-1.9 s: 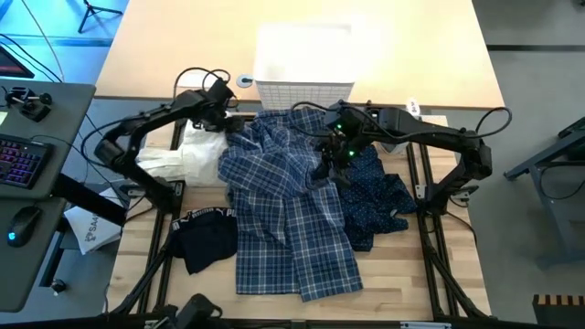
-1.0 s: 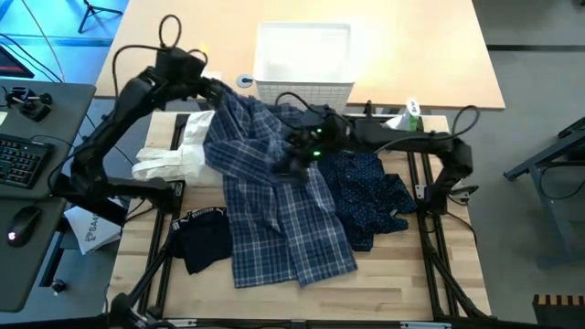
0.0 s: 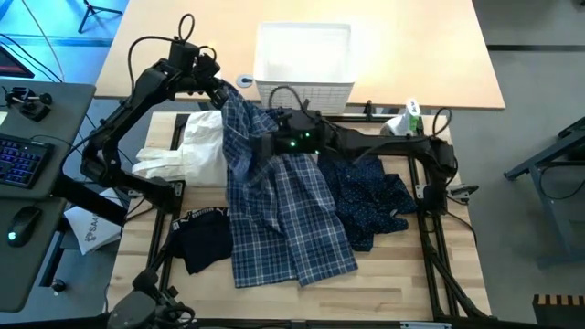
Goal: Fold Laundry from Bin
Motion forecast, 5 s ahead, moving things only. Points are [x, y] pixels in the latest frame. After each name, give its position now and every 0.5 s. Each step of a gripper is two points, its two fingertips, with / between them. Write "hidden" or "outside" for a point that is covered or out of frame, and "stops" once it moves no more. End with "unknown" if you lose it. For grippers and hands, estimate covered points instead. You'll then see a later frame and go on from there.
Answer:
robot's left gripper: [221, 82]/[221, 82] [221, 82]/[221, 82] [227, 86]/[227, 86] [230, 87]/[230, 87] [257, 98]/[257, 98] [272, 105]/[272, 105] [276, 120]/[279, 125] [253, 125]/[256, 132] [227, 195]/[235, 200] [224, 287]/[235, 287] [240, 284]/[246, 284]
robot's right gripper: [246, 143]/[246, 143] [257, 158]/[257, 158] [253, 179]/[255, 178] [266, 166]/[272, 165] [247, 181]/[248, 181] [267, 195]/[274, 190] [295, 193]/[301, 188] [308, 193]/[314, 187] [322, 197]/[324, 190] [327, 201]/[328, 194] [337, 209]/[338, 202]

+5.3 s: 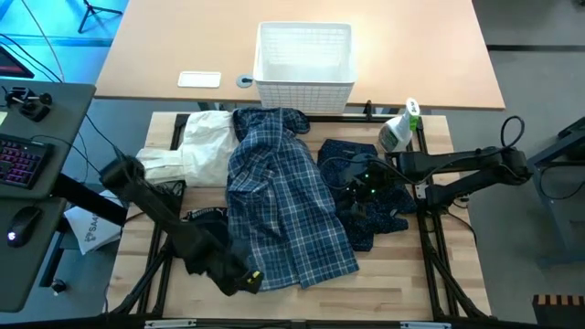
blue plaid shirt: [282, 204] [288, 202] [294, 199] [297, 198] stops
robot's left gripper: [253, 284]/[253, 284] [295, 263]/[295, 263] [306, 285]/[306, 285] [341, 271]/[341, 272] [346, 256]/[352, 258] [329, 232]/[334, 235] [249, 148]/[258, 150] [259, 127]/[267, 129] [273, 111]/[277, 114] [251, 103]/[255, 107] [249, 105]/[253, 110]
robot's right gripper: [338, 208]/[338, 201] [336, 205]/[337, 198] [348, 208]/[351, 204] [351, 215]/[354, 210] [369, 215]/[370, 207] [379, 209]/[380, 202] [378, 205]/[380, 199] [349, 216]/[353, 211] [285, 191]/[290, 186] [253, 174]/[264, 170] [277, 169]/[278, 168]

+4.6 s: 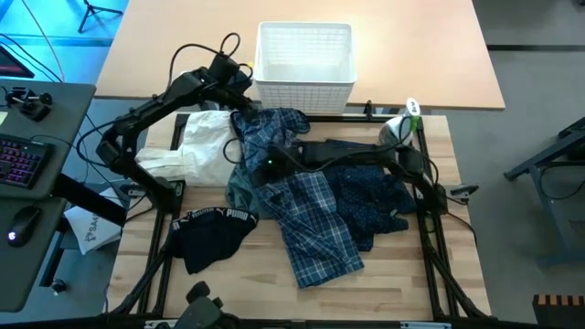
robot's left gripper: [250, 103]/[255, 108] [249, 105]/[253, 110] [242, 99]/[247, 104] [243, 99]/[247, 104] [248, 99]/[253, 104] [245, 101]/[250, 106] [245, 108]/[249, 113] [254, 119]/[257, 125] [260, 113]/[260, 113] [257, 86]/[257, 86] [256, 90]/[257, 92]
robot's right gripper: [256, 177]/[264, 175] [287, 160]/[287, 160] [308, 162]/[308, 161] [301, 173]/[310, 166] [300, 188]/[303, 187] [316, 181]/[316, 181] [314, 207]/[317, 205] [318, 240]/[323, 237] [320, 251]/[320, 250] [319, 274]/[319, 274] [328, 259]/[334, 257]

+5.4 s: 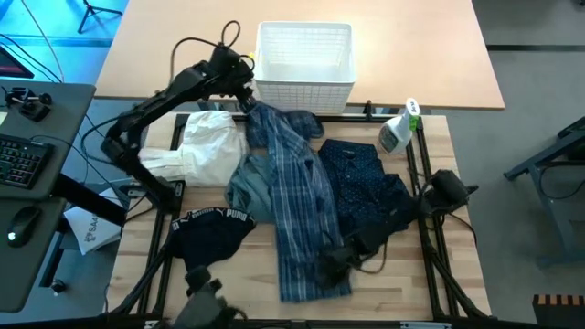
blue plaid shirt: [301, 200] [305, 210] [307, 217] [307, 217] [306, 214] [304, 208] [302, 201] [299, 202] [293, 213] [289, 229] [292, 232]
robot's left gripper: [247, 82]/[252, 90] [260, 109]/[263, 118] [279, 203]/[281, 210] [273, 272]/[269, 281] [293, 302]/[283, 311] [300, 293]/[293, 299] [294, 285]/[294, 285] [283, 260]/[283, 260] [268, 282]/[268, 282] [252, 304]/[252, 304] [261, 320]/[261, 320]
robot's right gripper: [330, 288]/[332, 287] [339, 287]/[342, 283] [344, 274]/[344, 265] [365, 304]/[355, 295] [357, 301]/[344, 294] [350, 299]/[343, 295] [333, 290]/[332, 290] [325, 256]/[325, 256] [318, 268]/[318, 268] [310, 306]/[310, 306] [315, 321]/[315, 321]

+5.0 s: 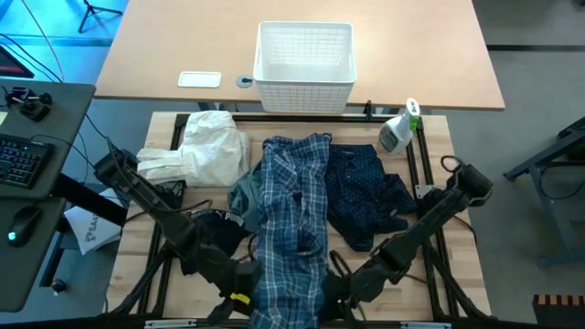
blue plaid shirt: [292, 232] [297, 205] [299, 186] [294, 175] [294, 170] [293, 168] [293, 170] [293, 170] [294, 176] stops
robot's left gripper: [261, 320]/[261, 320] [289, 202]/[289, 202] [262, 154]/[262, 154] [262, 132]/[262, 132] [263, 125]/[263, 126] [249, 119]/[256, 122] [248, 123]/[254, 128] [254, 130]/[258, 136] [269, 155]/[272, 161] [240, 170]/[243, 177] [280, 173]/[282, 175]
robot's right gripper: [315, 321]/[315, 321] [332, 221]/[332, 221] [321, 151]/[321, 151] [313, 134]/[313, 134] [316, 133]/[316, 133] [317, 134]/[321, 129] [285, 162]/[285, 159] [300, 120]/[300, 120] [293, 179]/[293, 179] [285, 196]/[285, 196] [308, 189]/[308, 189]

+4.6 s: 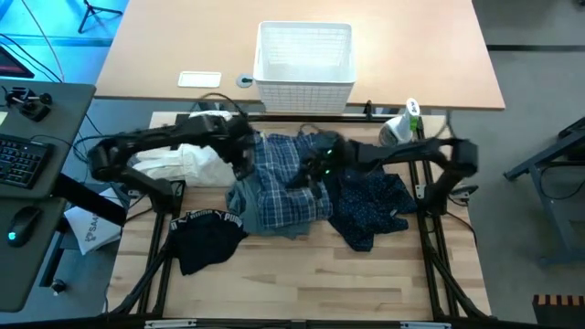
robot's left gripper: [243, 162]/[247, 169] [283, 185]/[284, 187] [270, 182]/[271, 182] [269, 164]/[269, 164] [282, 144]/[282, 144] [249, 135]/[251, 137] [245, 141]/[250, 144] [252, 131]/[256, 135] [264, 132]/[267, 137] [268, 138]/[270, 141] [263, 154]/[264, 156]
robot's right gripper: [286, 184]/[286, 184] [310, 200]/[310, 200] [309, 206]/[309, 206] [313, 175]/[313, 175] [311, 181]/[311, 181] [299, 141]/[304, 138] [297, 143]/[299, 141] [308, 129]/[308, 129] [314, 133]/[314, 133] [309, 130]/[315, 126] [295, 174]/[298, 171]

